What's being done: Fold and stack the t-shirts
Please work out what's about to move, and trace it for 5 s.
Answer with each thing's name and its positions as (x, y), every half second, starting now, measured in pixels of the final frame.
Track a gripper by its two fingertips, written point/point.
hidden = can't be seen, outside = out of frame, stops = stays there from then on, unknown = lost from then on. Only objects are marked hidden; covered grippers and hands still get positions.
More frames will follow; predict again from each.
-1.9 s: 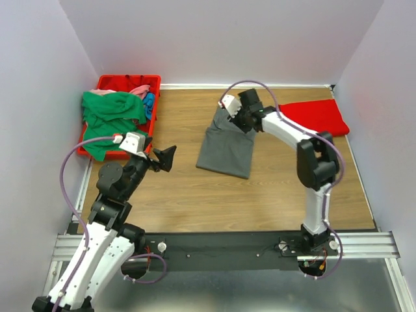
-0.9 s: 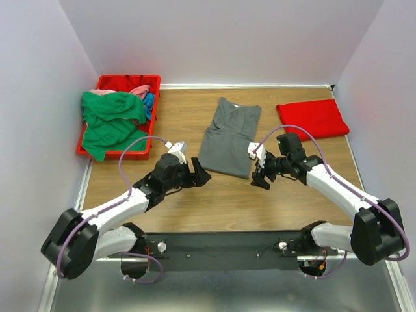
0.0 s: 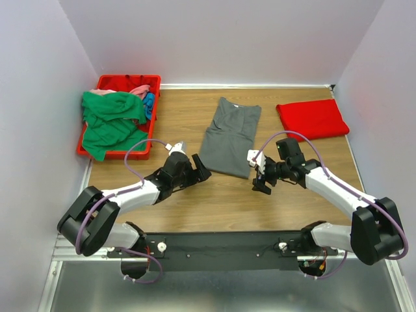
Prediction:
grey t-shirt: (230, 139) (230, 139) (230, 139) (230, 139) (230, 139) (230, 139) (231, 139) (232, 140) (234, 150) (238, 161) (240, 159)
robot's left gripper: (196, 178)/(210, 173) (196, 177)/(210, 173) (196, 178)/(210, 173) (195, 176)/(210, 171) (196, 169)/(209, 162) (201, 163)/(211, 158) (202, 163)/(209, 160) (206, 164)/(206, 164) (205, 174)/(205, 174) (211, 183)/(211, 183) (221, 153)/(221, 153)
robot's right gripper: (252, 188)/(255, 170) (253, 189)/(255, 171) (253, 189)/(255, 171) (253, 189)/(255, 172) (253, 190)/(255, 172) (250, 188)/(252, 171) (239, 178)/(240, 165) (239, 168)/(239, 167) (241, 184)/(241, 184) (250, 198)/(250, 198) (257, 167)/(257, 167)

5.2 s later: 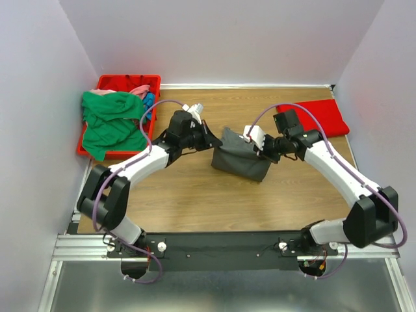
grey t-shirt: (241, 157) (240, 151) (240, 147) (241, 146) (240, 145) (240, 143) (240, 143) (240, 143) (240, 143) (240, 144) (246, 141)
robot's left gripper: (221, 143)/(221, 143) (222, 134)/(222, 134) (225, 126)/(225, 126) (226, 122)/(226, 122) (217, 120)/(226, 116) (208, 105)/(216, 106) (226, 134)/(233, 137) (220, 143)/(227, 144) (220, 143)/(228, 144) (220, 144)/(228, 145) (177, 115)/(191, 119)
robot's right gripper: (260, 157)/(260, 157) (259, 145)/(259, 145) (260, 140)/(260, 140) (260, 137)/(260, 137) (261, 135)/(270, 127) (261, 130)/(265, 127) (257, 144)/(271, 146) (253, 141)/(265, 147) (250, 140)/(258, 146) (253, 147)/(253, 147) (258, 137)/(258, 137)

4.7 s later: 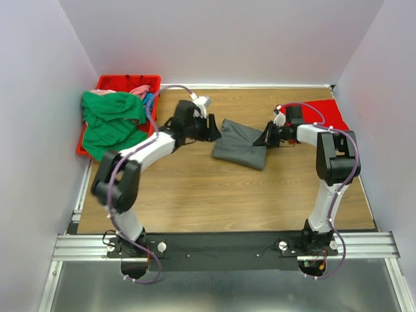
grey t-shirt: (240, 145) (250, 138) (260, 136) (269, 132) (279, 127) (285, 122) (291, 116) (294, 114) (301, 115) stops
robot's left gripper: (212, 136)/(221, 137) (167, 132)/(182, 138) (161, 136)/(177, 141) stops
robot's right gripper: (254, 145)/(254, 145) (260, 132)/(260, 132) (269, 130)/(269, 130) (279, 123)/(279, 123) (285, 117)/(285, 117) (290, 113)/(290, 113) (295, 107)/(295, 107) (300, 105)/(300, 105) (305, 105)/(305, 105) (308, 101)/(308, 101) (312, 102)/(312, 102)

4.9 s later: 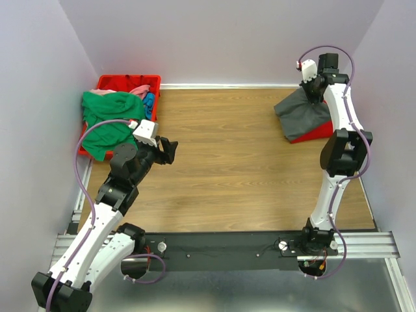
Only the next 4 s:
robot's left gripper: (161, 136)/(177, 141) (161, 136)/(177, 141) (161, 136)/(177, 141) (159, 136)/(175, 140) (157, 135)/(173, 140) (157, 135)/(173, 140) (157, 135)/(173, 140) (155, 135)/(172, 139) (135, 131)/(158, 132)
robot's right gripper: (311, 101)/(311, 101) (315, 104)/(315, 104) (316, 107)/(326, 102) (306, 110)/(324, 105) (291, 117)/(293, 117) (293, 122)/(293, 122) (290, 137)/(291, 137) (294, 123)/(296, 122) (293, 132)/(313, 122)

